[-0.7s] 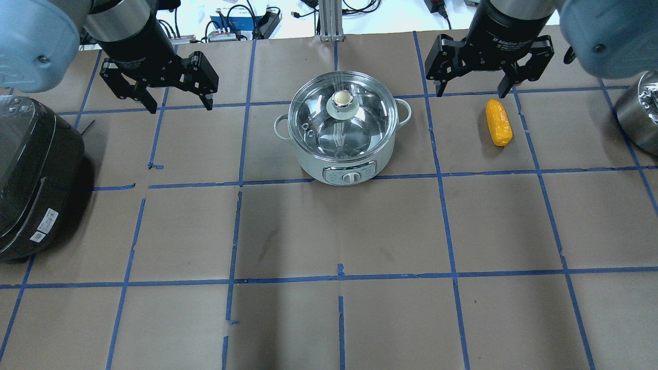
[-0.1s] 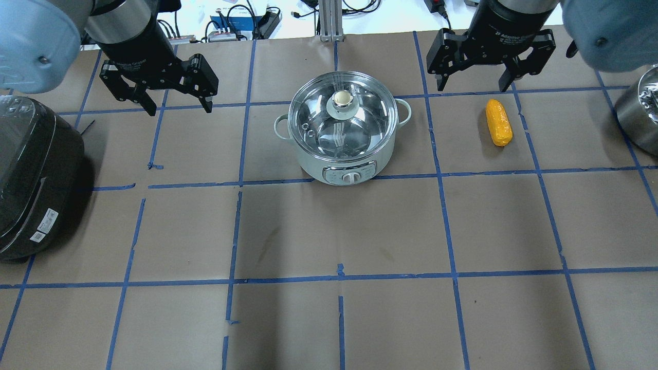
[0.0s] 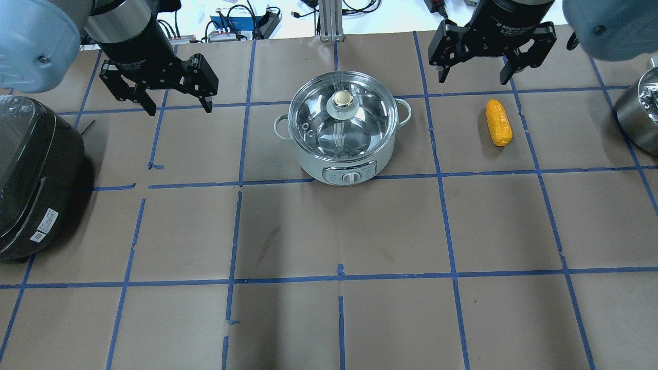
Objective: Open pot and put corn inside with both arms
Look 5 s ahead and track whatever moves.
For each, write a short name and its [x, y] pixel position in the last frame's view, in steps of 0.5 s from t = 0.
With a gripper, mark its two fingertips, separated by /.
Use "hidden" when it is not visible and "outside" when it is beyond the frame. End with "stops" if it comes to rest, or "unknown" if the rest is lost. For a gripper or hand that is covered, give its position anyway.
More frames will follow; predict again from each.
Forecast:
glass pot lid: [343, 114] [343, 114] [343, 114] [343, 114] [343, 114] [338, 112] [301, 95] [265, 78] [219, 87] [189, 110] [192, 125]
yellow corn cob: [499, 122] [499, 122] [499, 122] [499, 122] [499, 122] [496, 121] [459, 109] [423, 97] [377, 99] [346, 109] [344, 116]
robot's left gripper: [157, 111]/[208, 108] [189, 97]/[238, 92] [282, 86]/[326, 80] [316, 96]/[358, 88] [322, 99]/[362, 91] [327, 102]/[358, 95] [332, 97]/[353, 93] [281, 64]/[304, 60] [191, 64]/[212, 60] [175, 101]/[195, 98] [178, 113]/[196, 111]
robot's right gripper: [444, 77]/[500, 79] [459, 62]/[510, 62] [473, 86]/[514, 87] [490, 107]/[523, 107] [486, 124]/[515, 125] [493, 124]/[507, 124] [485, 102]/[500, 101] [439, 94]/[455, 93] [352, 97]/[368, 96] [338, 111]/[354, 110] [337, 117]/[353, 116]

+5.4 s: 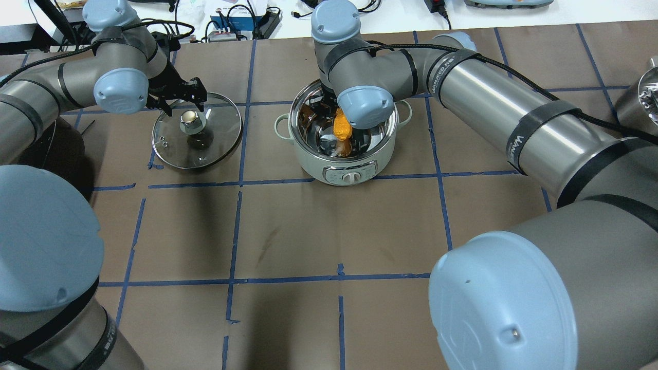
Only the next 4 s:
robot's left gripper: [172, 112]/[201, 108] [155, 101]/[195, 96] [147, 93]/[197, 92] [156, 95]/[207, 94] [157, 99]/[208, 97] [156, 98]/[207, 97] [154, 97]/[205, 96] [151, 94]/[202, 93] [143, 94]/[196, 95]
robot's right gripper: [336, 121]/[351, 119] [335, 126]/[350, 124] [332, 127]/[353, 125] [325, 110]/[363, 106] [358, 93]/[404, 90] [430, 104]/[488, 106] [437, 111]/[496, 114] [437, 100]/[495, 104] [436, 92]/[495, 95]

